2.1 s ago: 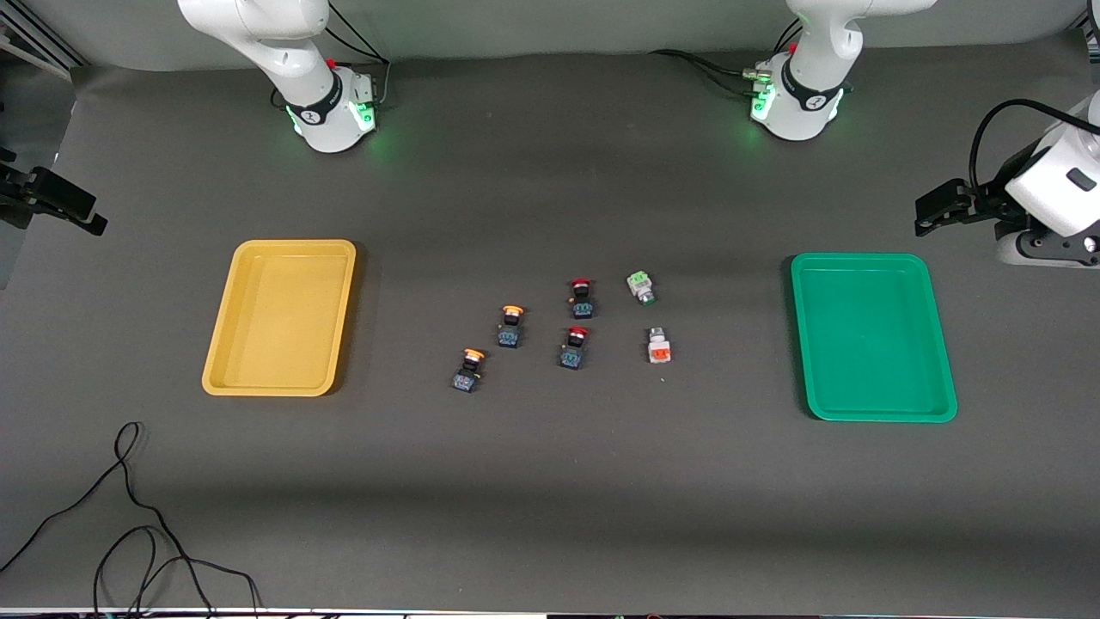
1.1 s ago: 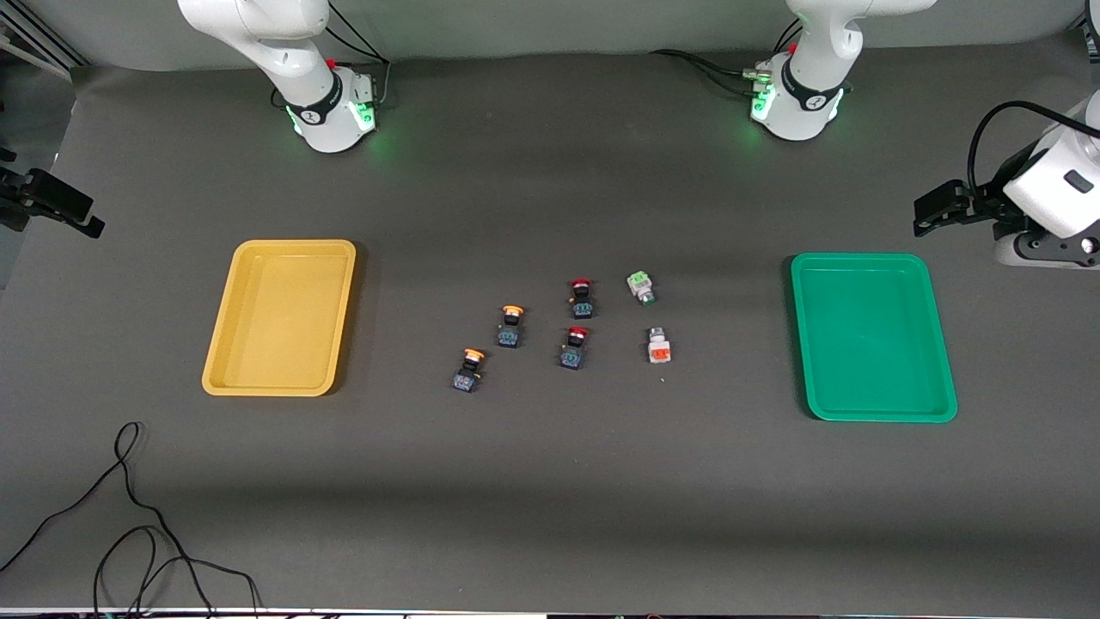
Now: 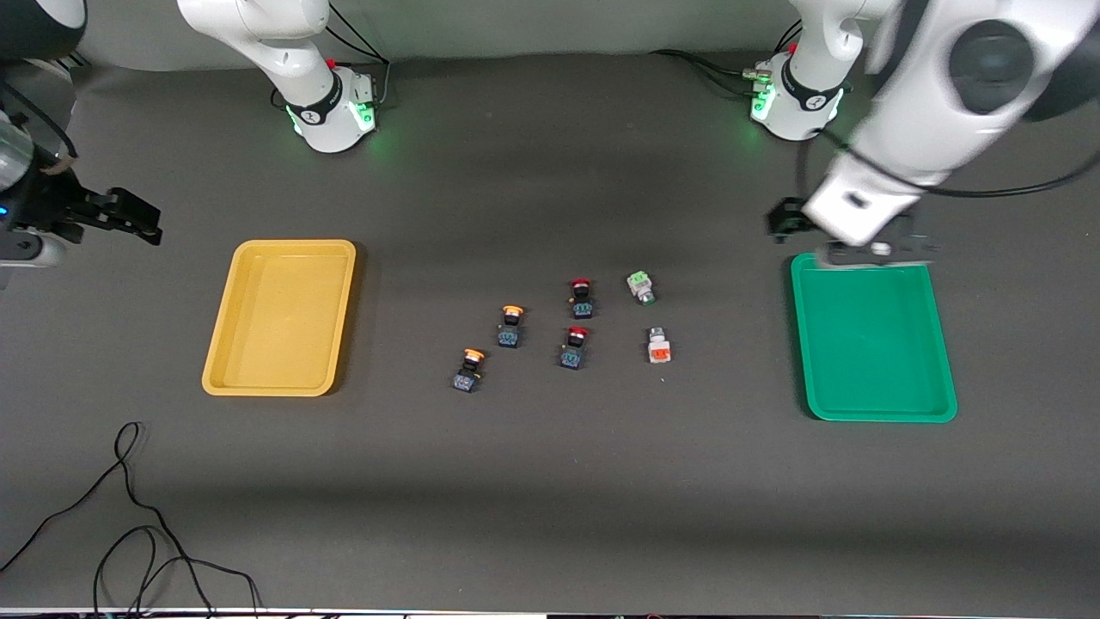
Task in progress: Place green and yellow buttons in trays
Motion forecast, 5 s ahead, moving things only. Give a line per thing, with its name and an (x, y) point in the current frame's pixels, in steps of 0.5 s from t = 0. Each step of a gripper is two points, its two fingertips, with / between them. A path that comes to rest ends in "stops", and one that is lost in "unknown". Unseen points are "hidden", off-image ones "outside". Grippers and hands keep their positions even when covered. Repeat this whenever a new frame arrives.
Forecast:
yellow-capped black button: (467, 370) (467, 370) (467, 370) (467, 370) (467, 370) (467, 370) (460, 373) (400, 365) (340, 358) (282, 350) (300, 337)
white and green button: (641, 287) (641, 287) (641, 287) hidden hidden hidden hidden hidden hidden (864, 315) (845, 324)
robot's left gripper: (781, 238)/(844, 234) (655, 243)/(710, 230) (641, 270)/(691, 255) (625, 306)/(668, 291) (621, 305)/(661, 288) (634, 300)/(650, 293) (648, 307)/(661, 301) (732, 297)/(749, 293) (883, 298)/(901, 297) (857, 328)/(873, 327) (835, 336)/(856, 336)
robot's right gripper: (84, 237)/(156, 239) (191, 266)/(253, 274) (344, 316)/(393, 334) (404, 344)/(447, 364) (432, 354)/(473, 371) (438, 359)/(478, 375) (451, 369)/(468, 375) (434, 370)/(452, 377) (329, 344)/(350, 348) (271, 346)/(291, 346) (293, 334)/(310, 334)

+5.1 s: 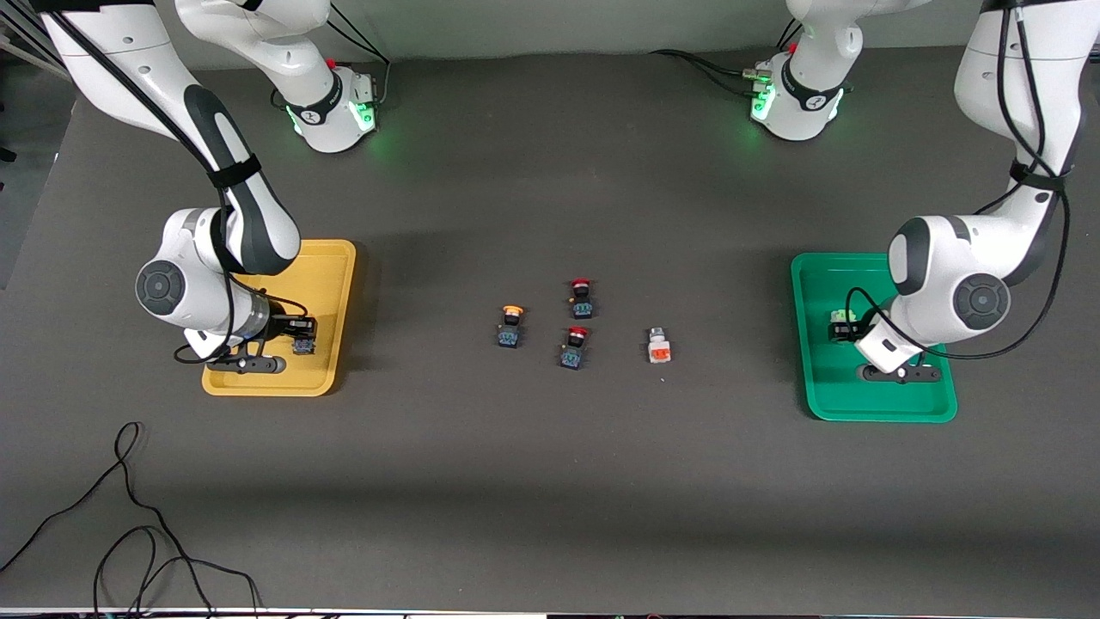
yellow-capped black button: (511, 327) (511, 327) (511, 327) (511, 327) (511, 327) (513, 327) (510, 331) (504, 338) (383, 329) (270, 322) (228, 328)
white and orange button: (658, 346) (658, 346) hidden hidden hidden hidden hidden (718, 322) (853, 320) (925, 318) (903, 318)
robot's left gripper: (836, 337)/(861, 337) (876, 331)/(930, 331) (810, 331)/(865, 331) (662, 335)/(713, 331) (643, 347)/(690, 344) (640, 348)/(677, 346) (652, 352)/(671, 350) (712, 328)/(735, 324) (849, 330)/(872, 327) (941, 320)/(964, 319) (888, 317)/(907, 316)
robot's right gripper: (294, 333)/(312, 333) (285, 333)/(313, 334) (276, 331)/(318, 335) (381, 323)/(423, 332) (441, 321)/(483, 334) (480, 327)/(522, 338) (485, 335)/(517, 343) (486, 348)/(504, 353) (385, 346)/(407, 350) (226, 334)/(251, 333) (211, 349)/(234, 346)

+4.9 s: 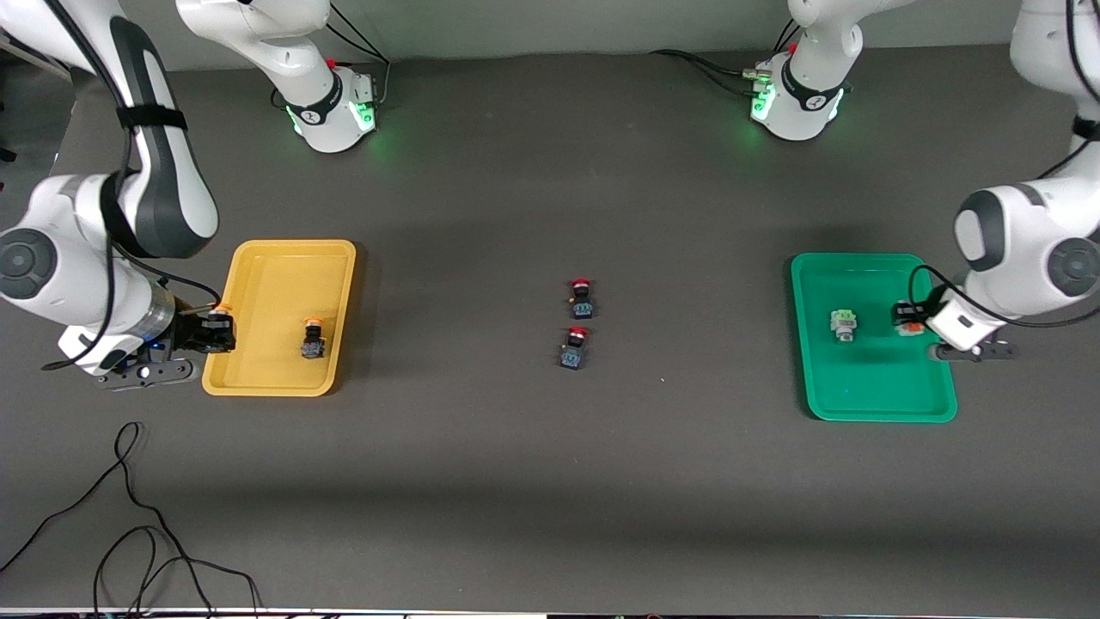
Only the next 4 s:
yellow-capped black button: (218, 328) (250, 327) (265, 329) stops
robot's left gripper: (897, 321)/(917, 320) (885, 319)/(919, 318) (936, 308)/(990, 307) (973, 264)/(1037, 265) (919, 247)/(990, 250) (904, 235)/(976, 239) stops
robot's right gripper: (207, 347)/(230, 344) (245, 344)/(265, 340) (256, 342)/(277, 339) (228, 344)/(274, 338) (157, 314)/(214, 311) (39, 253)/(111, 253) (52, 240)/(109, 250) (30, 230)/(93, 241) (42, 226)/(108, 236)

